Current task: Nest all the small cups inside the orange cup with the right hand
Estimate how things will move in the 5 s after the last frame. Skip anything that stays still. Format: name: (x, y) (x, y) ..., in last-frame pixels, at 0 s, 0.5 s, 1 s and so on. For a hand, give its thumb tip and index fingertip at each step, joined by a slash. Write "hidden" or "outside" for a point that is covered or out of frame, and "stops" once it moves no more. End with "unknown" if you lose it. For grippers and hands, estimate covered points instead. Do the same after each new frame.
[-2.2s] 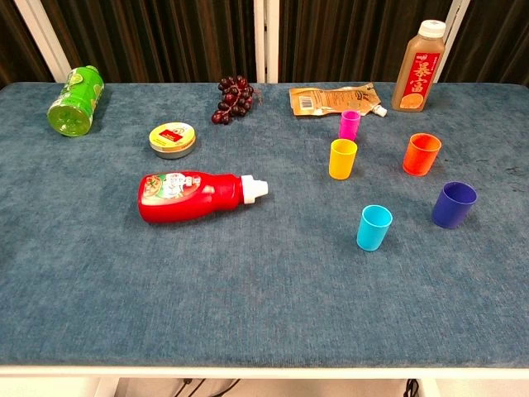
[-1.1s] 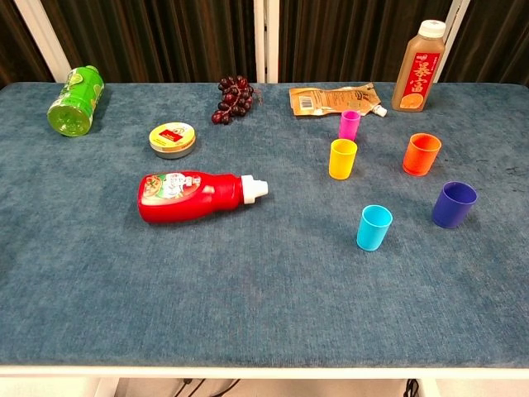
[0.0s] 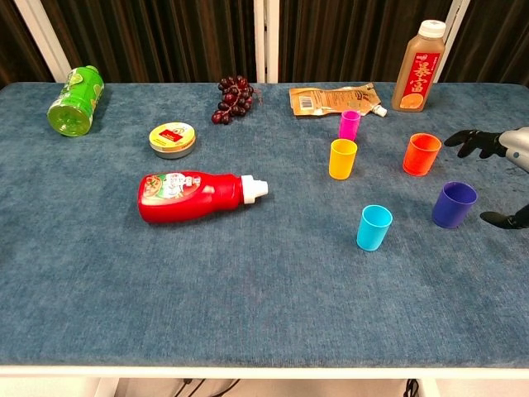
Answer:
dark blue cup: (454, 205) (453, 205) (456, 198) (458, 157) (453, 111) (430, 131) (421, 152) (421, 152) (421, 152) hidden hidden
yellow cup: (342, 159) (342, 159) (342, 159) (342, 159) (342, 159) (342, 159) (342, 159) (342, 159) (342, 159) (342, 159) (347, 146)
right robot hand: (482, 216)/(446, 143) (466, 216)/(440, 173) (464, 209)/(444, 177) (466, 168)/(450, 134) (461, 120)/(449, 86) (436, 132)/(424, 94) (423, 116)/(406, 48) (373, 138)/(346, 85) (354, 161)/(331, 120) (348, 165)/(331, 136) (349, 152)/(336, 127)

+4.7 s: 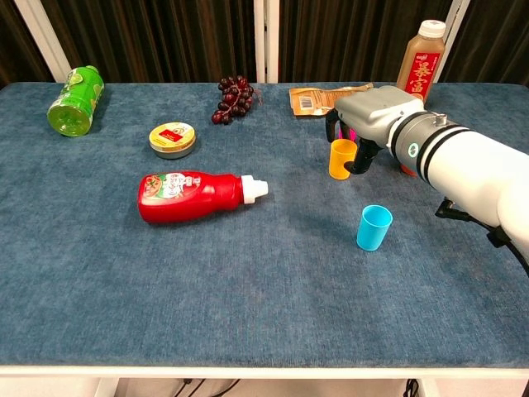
yellow cup: (342, 159) (350, 137) (405, 125) (425, 139) (420, 151) hidden (420, 151) stops
light blue cup: (374, 227) (374, 227) (374, 227) (374, 227) (374, 227) (374, 227) (374, 227) (374, 227) (383, 207) (419, 135) (428, 117)
right robot hand: (345, 165)/(331, 140) (351, 143)/(340, 118) (407, 131)/(396, 107) (431, 133)/(415, 91) (426, 141)/(393, 76) (421, 198)/(373, 127) (394, 238)/(352, 183) (377, 241)/(350, 204) (385, 220)/(369, 195) (418, 146)/(406, 122) (427, 125)/(418, 103)

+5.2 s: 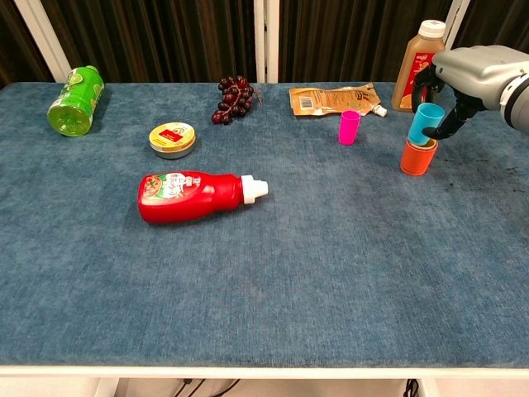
light blue cup: (425, 124) (420, 150) (420, 150) (420, 150) hidden hidden (420, 150) stops
pink cup: (349, 127) (349, 127) (349, 127) (349, 127) (349, 127) (350, 127) (362, 99) (423, 111) (438, 121) (427, 130) (421, 147)
right robot hand: (424, 131)/(415, 110) (430, 127)/(409, 60) (388, 117)/(367, 62) (357, 130)/(343, 95) (349, 137)/(339, 110) (349, 131)/(341, 113) (362, 103)/(354, 79) (425, 117)/(415, 95) (440, 127)/(430, 107) (434, 128)/(418, 91) (436, 132)/(412, 69)

